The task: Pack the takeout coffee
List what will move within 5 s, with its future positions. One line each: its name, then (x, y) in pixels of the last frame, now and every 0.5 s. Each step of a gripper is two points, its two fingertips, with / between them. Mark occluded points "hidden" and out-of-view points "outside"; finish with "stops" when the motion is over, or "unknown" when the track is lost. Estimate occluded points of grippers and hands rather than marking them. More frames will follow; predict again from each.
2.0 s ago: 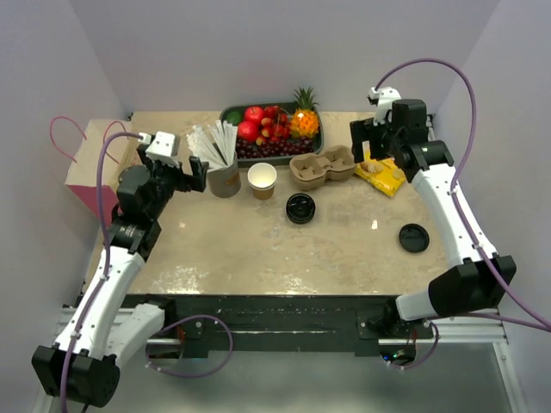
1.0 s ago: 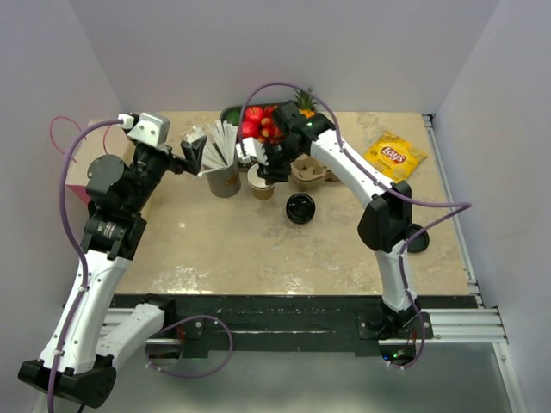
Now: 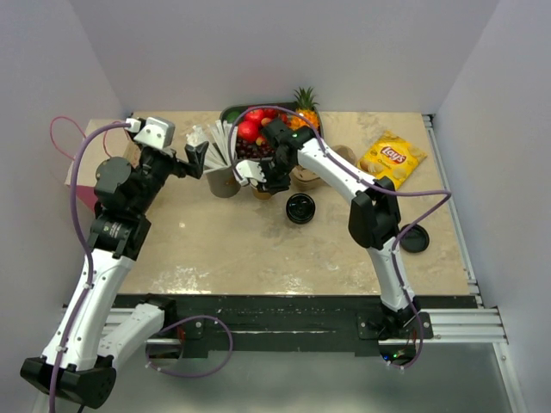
brown paper cup: (262, 179) (262, 179) (262, 179) (263, 179) (263, 179) (263, 179) (263, 178) (263, 176) (262, 169) (261, 157) (265, 231)
robot's right gripper: (271, 194)/(268, 186) (269, 189)/(267, 182) (269, 188)/(268, 183) (270, 188)/(268, 183) (270, 188)/(268, 184) (270, 189)/(269, 185) (270, 187)/(268, 183) (268, 183)/(268, 183) (264, 172)/(263, 171) (269, 167)/(269, 167) (272, 238)/(271, 238)

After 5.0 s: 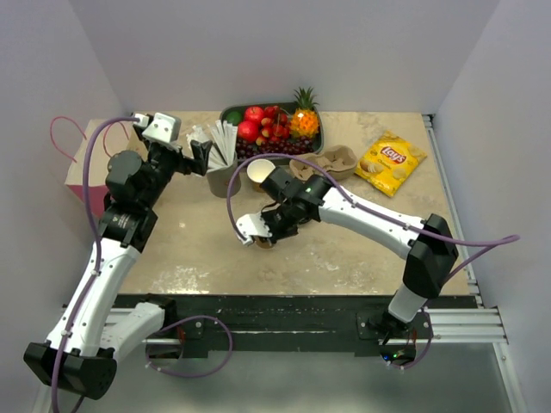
robot's left gripper: (175, 128)/(210, 140) (172, 127)/(208, 140) (175, 129)/(210, 140) (178, 129)/(212, 144) (205, 141)/(231, 163) (208, 139)/(233, 161) (208, 140)/(233, 161) (207, 140)/(233, 161) (207, 139)/(233, 160) (208, 141)/(233, 162) (209, 144)/(234, 165)
robot's right gripper: (272, 236)/(272, 236) (270, 238)/(270, 237) (270, 240)/(269, 236) (272, 209)/(271, 195) (312, 187)/(314, 182) (308, 196)/(310, 192) (307, 197)/(310, 192) (301, 198)/(304, 194) (302, 195)/(303, 193) (300, 185)/(300, 184) (301, 194)/(303, 190)

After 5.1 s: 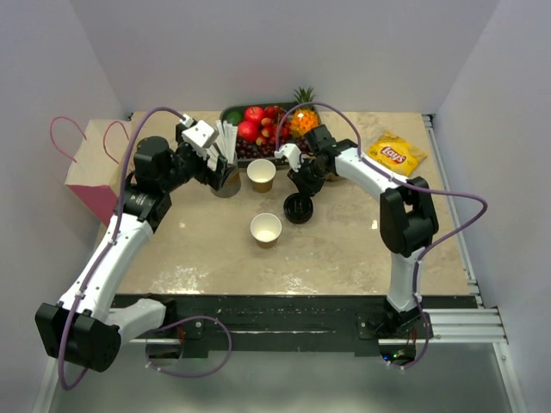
black cup lid: (298, 207) (298, 208) (298, 209) (298, 210) (298, 211) (298, 211) (298, 211) (298, 211) (297, 210) (295, 204) (293, 191)
robot's right gripper: (301, 196)/(303, 192) (302, 196)/(304, 193) (302, 195)/(303, 194) (303, 196)/(303, 196) (300, 197)/(303, 190) (297, 198)/(299, 193) (297, 199)/(298, 195) (297, 199)/(299, 195) (297, 200)/(298, 197) (298, 196)/(298, 194) (296, 181)/(297, 179)

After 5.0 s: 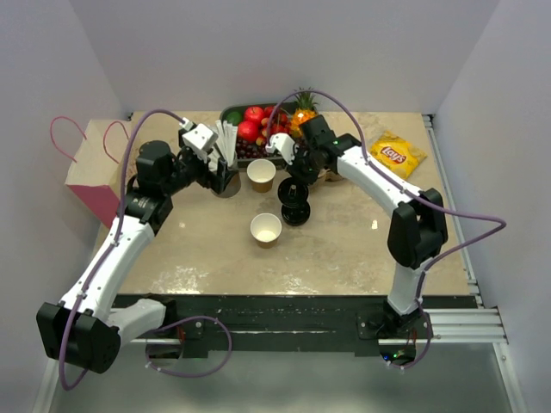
black cup lid: (293, 192) (290, 176) (281, 176) (276, 177) (272, 189) (267, 206) (264, 214) (265, 218) (267, 222) (267, 225) (267, 227)
robot's left gripper: (213, 150)/(237, 169) (237, 164)/(256, 182) (259, 166)/(276, 183) (266, 167)/(273, 173) (264, 171)/(265, 171) (257, 194)/(258, 195) (261, 205)/(261, 206) (263, 211)/(263, 211) (265, 214)/(265, 215) (265, 217)/(266, 221) (266, 219)/(268, 228)
robot's right gripper: (296, 181)/(297, 179) (299, 165)/(301, 163) (288, 162)/(289, 160) (284, 166)/(286, 163) (279, 172)/(288, 160) (289, 167)/(303, 151) (291, 175)/(306, 162) (294, 182)/(309, 169) (294, 185)/(309, 172) stops

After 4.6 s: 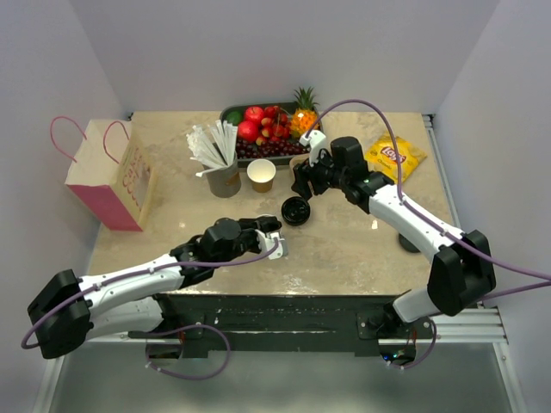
robot's left gripper: (265, 217)/(266, 224) (266, 220)/(268, 229) (269, 227)/(271, 236) (269, 231)/(271, 241) (269, 233)/(271, 243) (268, 232)/(270, 242) (267, 228)/(270, 237) (263, 221)/(271, 246) (236, 205)/(256, 219) (251, 216)/(267, 225) (255, 220)/(269, 227)
robot's right gripper: (292, 187)/(306, 175) (292, 187)/(306, 174) (291, 188)/(305, 175) (291, 188)/(305, 175) (290, 189)/(304, 177) (290, 189)/(304, 177) (290, 189)/(304, 177) (287, 191)/(300, 178) (271, 221)/(279, 214) (271, 221)/(278, 217) (273, 222)/(281, 218)

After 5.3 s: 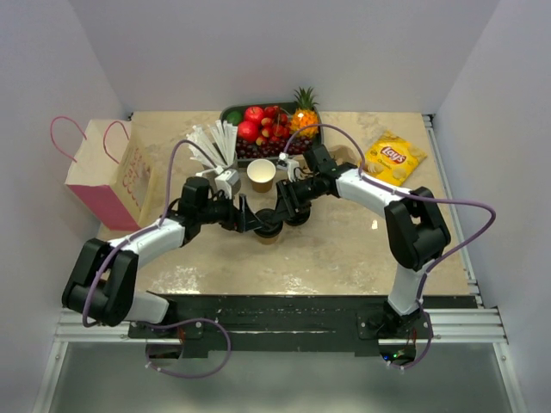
brown paper cup: (268, 228) (268, 228) (267, 228) (266, 227) (263, 227) (259, 229) stops
black cup lid: (268, 223) (268, 223) (265, 223) (266, 221) (263, 222) (259, 224) stops
robot's left gripper: (248, 219)/(262, 224) (249, 222)/(261, 222) (247, 225)/(257, 222) (243, 223)/(254, 223) (235, 225)/(248, 225) (230, 232)/(242, 229) (232, 231)/(243, 227) (233, 230)/(244, 226) (237, 221)/(240, 219) stops
robot's right gripper: (273, 221)/(282, 218) (273, 220)/(282, 217) (269, 220)/(278, 218) (269, 219)/(278, 218) (266, 220)/(273, 219) (262, 222)/(268, 221) stops

